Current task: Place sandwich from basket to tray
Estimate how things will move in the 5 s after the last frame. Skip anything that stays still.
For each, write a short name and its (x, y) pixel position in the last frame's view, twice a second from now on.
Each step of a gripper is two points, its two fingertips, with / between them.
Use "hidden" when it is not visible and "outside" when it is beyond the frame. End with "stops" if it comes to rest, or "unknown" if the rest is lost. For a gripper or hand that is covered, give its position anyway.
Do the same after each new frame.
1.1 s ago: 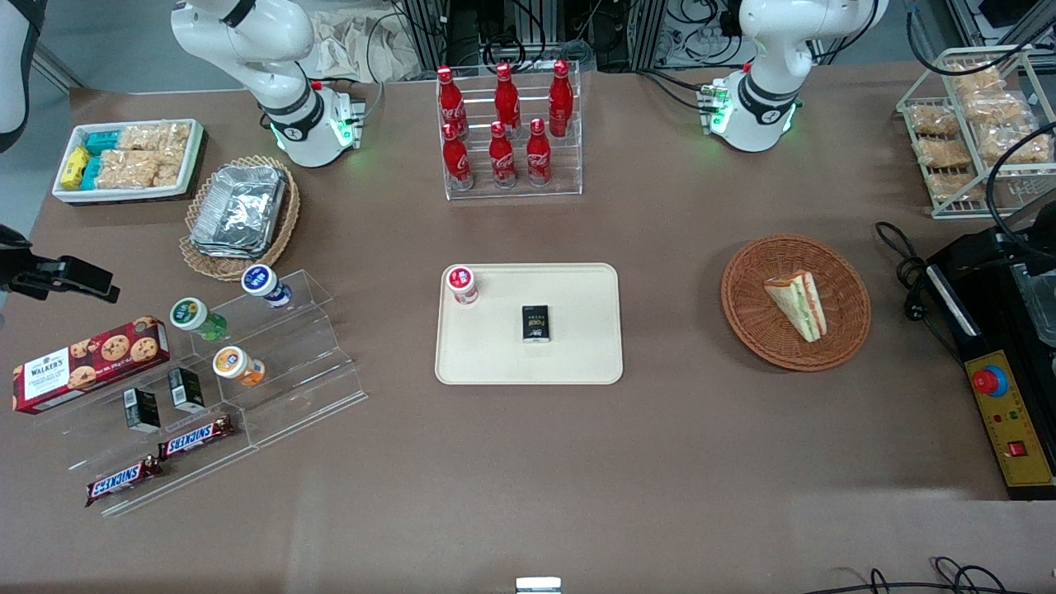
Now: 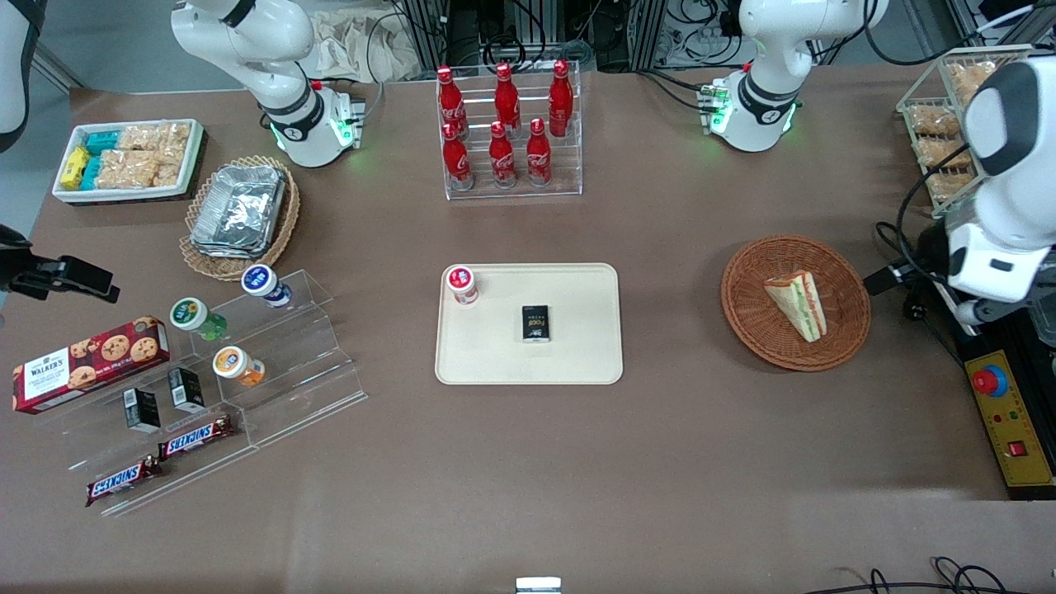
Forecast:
triangular sandwich: (799, 304) (799, 304) (799, 304) (798, 303) (795, 301) (793, 299) (740, 304) (666, 311) (617, 324) (595, 326) (591, 325)
gripper: (870, 291)/(919, 266) (827, 294)/(865, 268) (803, 291)/(838, 268) (787, 299)/(822, 278) (786, 300)/(810, 286) (787, 293)/(797, 287) (779, 272)/(790, 268) (670, 275)/(682, 273) (602, 309)/(612, 308) (585, 310)/(595, 310) (580, 312)/(604, 312)

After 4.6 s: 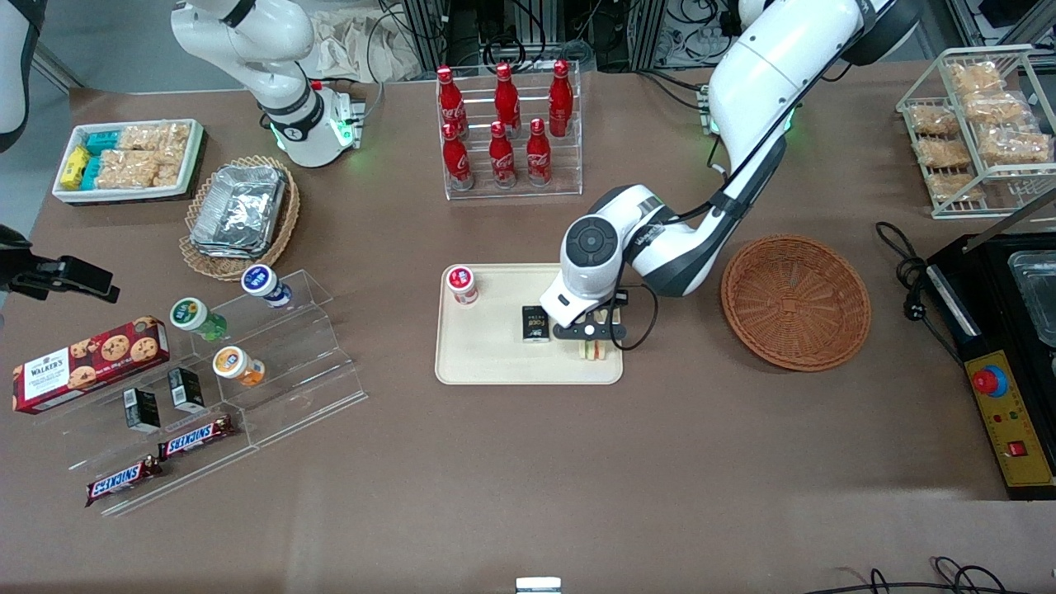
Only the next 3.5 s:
gripper: (587, 310)/(596, 311) (576, 313)/(608, 313) (571, 330)/(619, 324) (635, 311)/(688, 294) (782, 276)/(844, 263) (911, 260)/(981, 259) stops

